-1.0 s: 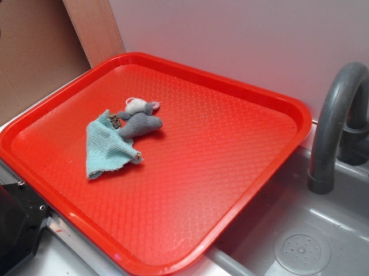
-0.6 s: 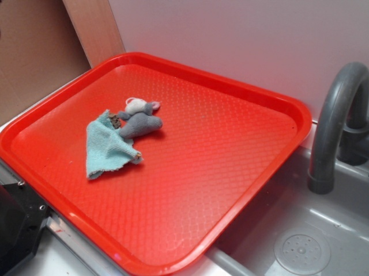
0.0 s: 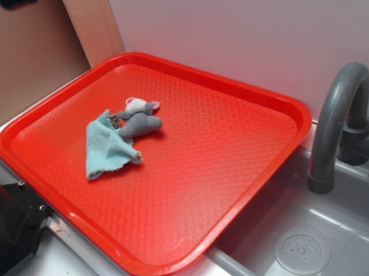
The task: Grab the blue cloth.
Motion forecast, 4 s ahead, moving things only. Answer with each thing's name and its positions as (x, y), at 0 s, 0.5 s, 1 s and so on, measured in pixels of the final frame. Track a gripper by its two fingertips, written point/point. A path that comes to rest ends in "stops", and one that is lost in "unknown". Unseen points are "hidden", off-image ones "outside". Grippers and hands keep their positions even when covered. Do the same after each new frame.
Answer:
light blue cloth: (110, 147) (110, 147) (110, 147) (110, 147) (110, 149) (112, 150) (110, 147) (98, 125) (80, 83)
robot's right gripper: outside/(36, 5) (40, 50)/(88, 30) (79, 109)/(124, 96) (91, 145)/(133, 134) (97, 151)/(139, 138) (108, 158)/(149, 147) (112, 159)/(142, 151) (98, 114)/(114, 110) (66, 44)/(79, 42)

